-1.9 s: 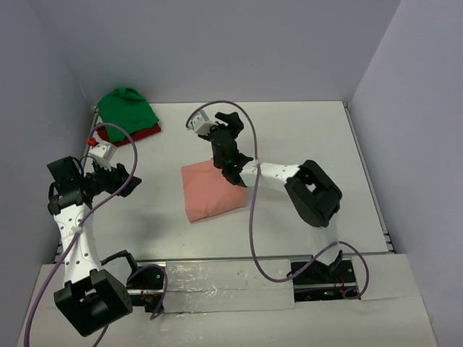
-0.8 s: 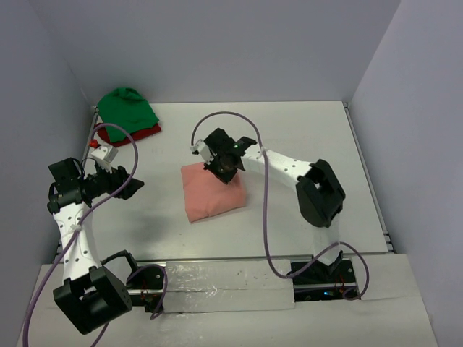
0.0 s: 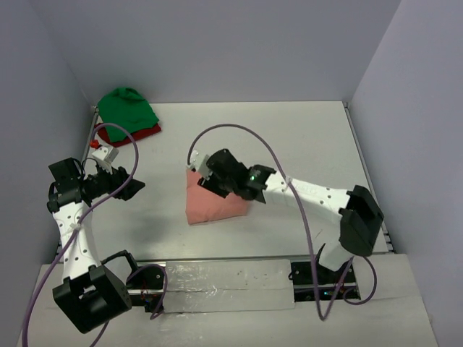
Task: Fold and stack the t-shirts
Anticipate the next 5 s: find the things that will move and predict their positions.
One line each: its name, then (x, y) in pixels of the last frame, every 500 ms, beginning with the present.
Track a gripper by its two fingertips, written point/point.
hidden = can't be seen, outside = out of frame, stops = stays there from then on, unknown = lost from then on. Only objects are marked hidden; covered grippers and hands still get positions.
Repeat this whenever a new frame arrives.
pink folded t-shirt: (216, 192) (216, 192) (216, 192) (217, 189) (217, 187) (217, 187) (217, 187) (217, 185) (218, 174) (217, 171) (216, 168)
robot's left gripper: (133, 176)/(144, 183) (132, 176)/(144, 183) (132, 176)/(144, 183) (132, 161)/(145, 173) (131, 145)/(147, 149) (190, 137)/(205, 145) (215, 191)/(224, 205) (215, 211)/(221, 226) (220, 191)/(228, 202) (209, 188)/(217, 201) (208, 190)/(214, 203)
robot's right gripper: (216, 187)/(222, 174) (228, 228)/(226, 209) (225, 225)/(223, 208) (252, 127)/(276, 112) (285, 139)/(311, 129) (304, 138)/(331, 132) (304, 140)/(331, 135) (304, 140)/(330, 135) (303, 140)/(330, 134) stops

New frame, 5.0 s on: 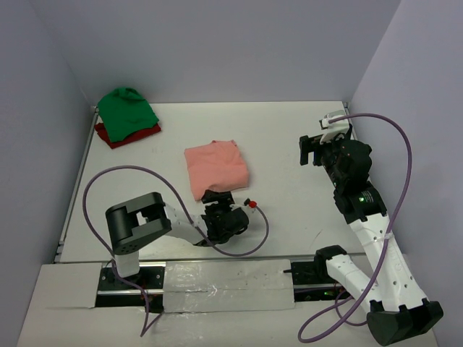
pink folded t-shirt: (216, 168) (217, 162) (216, 154) (193, 147) (161, 149) (141, 154) (142, 150) (149, 137) (138, 119) (132, 109) (132, 109)
robot's left gripper: (208, 191)/(214, 204) (210, 178)/(216, 190) (220, 173)/(220, 174) (200, 169)/(200, 170) (167, 171)/(167, 172) (142, 180)/(143, 181) (145, 172)/(147, 173) (137, 120)/(139, 122) (112, 88)/(115, 89) (103, 79)/(122, 86) (55, 63)/(82, 63)

